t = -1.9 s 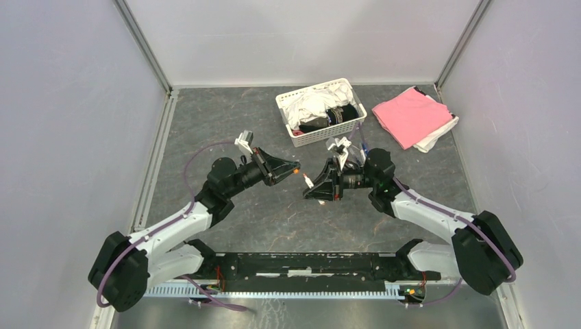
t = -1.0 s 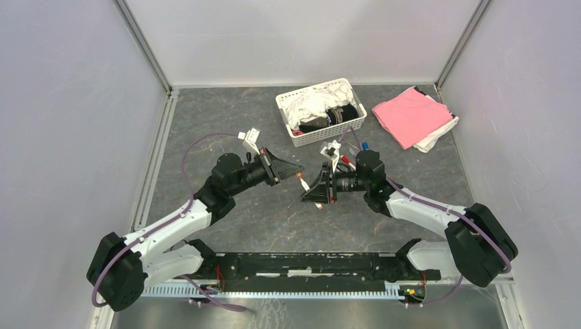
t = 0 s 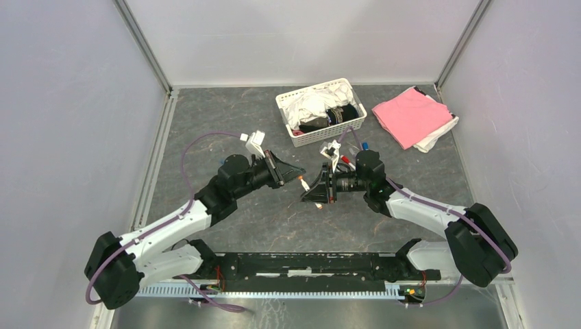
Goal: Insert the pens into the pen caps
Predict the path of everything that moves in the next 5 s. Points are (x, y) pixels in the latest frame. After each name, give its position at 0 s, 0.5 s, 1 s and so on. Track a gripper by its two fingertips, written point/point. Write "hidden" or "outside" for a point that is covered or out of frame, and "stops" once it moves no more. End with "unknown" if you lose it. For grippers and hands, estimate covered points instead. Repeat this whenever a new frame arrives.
white pen with orange tip: (310, 192) (312, 195) (317, 194) (323, 197) (328, 205) (332, 211) (334, 217) (332, 212) (327, 197) (329, 176) (328, 169)
orange pen cap: (300, 177) (304, 181) hidden hidden hidden hidden hidden (319, 196) (318, 185) (321, 163) (319, 157)
robot's left gripper: (304, 171)/(304, 171) (309, 175)/(309, 175) (314, 178)/(314, 178) (322, 183)/(322, 183) (325, 192)/(326, 192) (328, 195)/(329, 195) (330, 205)/(331, 205) (327, 204)/(327, 204) (319, 205)/(336, 206) (296, 186)/(319, 192) (259, 179)/(280, 179)
robot's right gripper: (301, 198)/(301, 196) (303, 198)/(303, 196) (308, 198)/(309, 196) (314, 202)/(314, 200) (318, 209)/(318, 207) (322, 212)/(322, 210) (324, 218)/(324, 217) (321, 217)/(321, 215) (315, 193)/(315, 190) (319, 175)/(320, 173) (323, 166)/(327, 164)

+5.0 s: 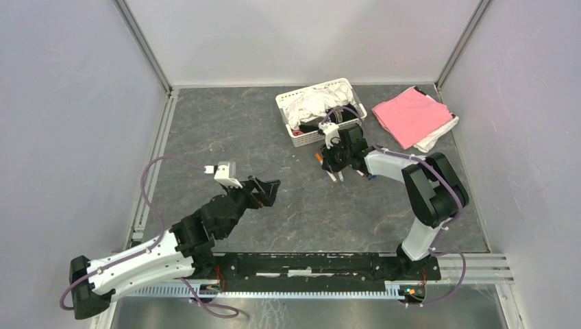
blue pen cap: hidden (224, 163) hidden hidden hidden hidden (224, 163) hidden hidden (264, 181) hidden
robot's left gripper: (257, 180)/(278, 180) (245, 184)/(264, 181) (237, 173)/(259, 165) (227, 164)/(245, 152) (225, 163)/(239, 152) (222, 165)/(231, 159) (218, 166)/(226, 160) (220, 165)/(226, 161) (225, 161)/(226, 161) (268, 181)/(269, 181) (275, 185)/(275, 185)
robot's right gripper: (324, 166)/(327, 164) (326, 165)/(334, 160) (325, 157)/(334, 141) (321, 183)/(325, 159) (322, 186)/(326, 162) (324, 181)/(331, 158) (330, 175)/(340, 155) (333, 174)/(344, 155) (335, 173)/(346, 155) (340, 172)/(351, 161) (337, 172)/(346, 166)

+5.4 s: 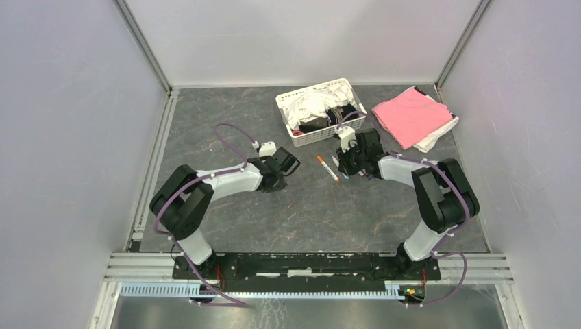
white pen with blue tip: (340, 167) (337, 168) (332, 170) (325, 171) (320, 174) (318, 175) (317, 175) (319, 180) (323, 178) (326, 175) (327, 174)
robot's left gripper: (274, 186)/(277, 185) (273, 180)/(281, 177) (286, 181)/(303, 178) (302, 161)/(316, 160) (310, 157)/(316, 157) (319, 163)/(319, 163) (318, 165)/(318, 165) (321, 170)/(321, 170) (294, 168)/(306, 168) (272, 175)/(284, 173) (269, 182)/(276, 182)
robot's right gripper: (340, 168)/(343, 166) (343, 166)/(345, 165) (336, 167)/(337, 167) (323, 171)/(323, 171) (319, 174)/(319, 173) (318, 175)/(319, 173) (314, 186)/(314, 179) (313, 184)/(313, 183) (314, 185)/(314, 185) (322, 178)/(322, 177) (323, 177)/(323, 176)

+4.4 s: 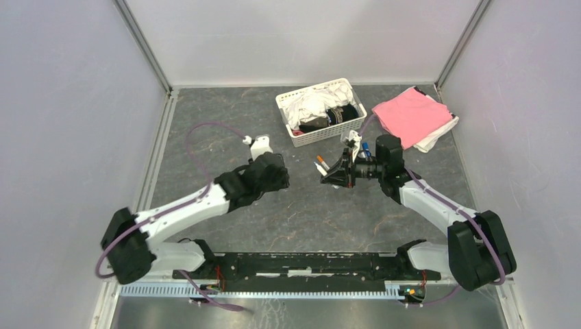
white pen with blue tip: (326, 175) (327, 174) (328, 174) (328, 174) (328, 174) (327, 175) (323, 180) (319, 187) (313, 196) (308, 202) (308, 201)
blue pen cap: hidden hidden (278, 189) (278, 189) (278, 189) (277, 189) (276, 190) (278, 188) (285, 183) (292, 181) (297, 183)
robot's left gripper: (273, 178)/(287, 175) (268, 181)/(275, 180) (274, 185)/(279, 185) (274, 186)/(278, 186) (275, 186)/(278, 186) (276, 185)/(278, 185) (275, 187)/(276, 187) (276, 185)/(277, 185) (281, 184)/(282, 183) (288, 175)/(289, 175) (293, 176)/(294, 176)
robot's right gripper: (321, 178)/(321, 177) (323, 177)/(323, 176) (323, 177)/(323, 176) (323, 177)/(323, 176) (323, 178)/(323, 177) (322, 178)/(323, 177) (321, 179)/(321, 178) (313, 194)/(313, 193) (308, 203)/(308, 202) (303, 206)/(303, 205) (302, 205)/(302, 204)

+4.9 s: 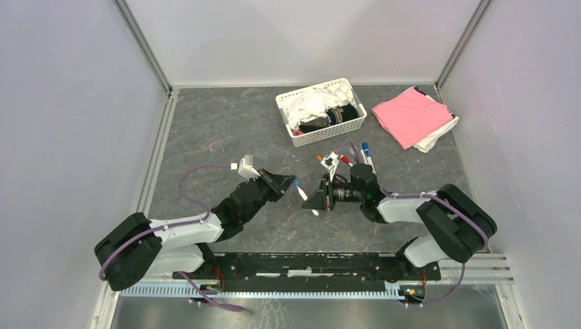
white pen with blue tip: (308, 201) (308, 200) (308, 199) (311, 198) (315, 196) (317, 188) (317, 190) (318, 194) stops
blue pen cap: (297, 183) (298, 182) (300, 182) (304, 181) (308, 180) (309, 172) (308, 176) (308, 180) stops
robot's left gripper: (294, 176)/(294, 176) (294, 177)/(295, 177) (298, 177)/(298, 177) (300, 175)/(301, 175) (306, 175)/(307, 175) (307, 179)/(313, 178) (296, 172)/(312, 177) (305, 165)/(315, 170) (311, 169)/(318, 173) (314, 171)/(315, 172) (315, 174)/(316, 174)
robot's right gripper: (302, 205)/(302, 204) (302, 203)/(303, 203) (302, 202)/(303, 201) (304, 199)/(304, 198) (308, 197)/(308, 196) (310, 189)/(310, 188) (309, 192)/(309, 191) (310, 198)/(310, 197) stops

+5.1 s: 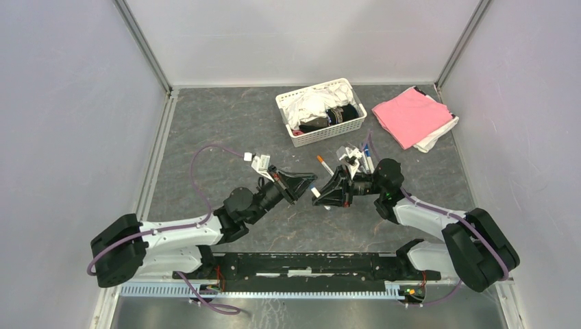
white pen with blue tip: (320, 196) (323, 202) (328, 208) (330, 216) (335, 214) (331, 212) (327, 200) (329, 183) (339, 167) (343, 168) (341, 176)
blue pen cap: (310, 184) (315, 189) (320, 195) hidden hidden hidden (311, 183) (318, 173) (330, 155) (333, 157) (332, 167)
robot's left gripper: (316, 176)/(317, 176) (320, 186)/(320, 186) (326, 190)/(326, 190) (332, 195)/(332, 196) (332, 193)/(332, 193) (322, 203)/(323, 203) (323, 197)/(333, 199) (305, 190)/(325, 197) (280, 174)/(301, 176) (270, 177)/(289, 176) (268, 176)/(287, 175)
robot's right gripper: (312, 200)/(312, 199) (317, 207)/(317, 206) (320, 213)/(320, 211) (322, 219)/(322, 218) (327, 214)/(326, 213) (325, 218)/(324, 217) (320, 202)/(320, 201) (321, 188)/(321, 186) (335, 163)/(336, 162) (341, 167)/(342, 166) (341, 168)/(350, 162)

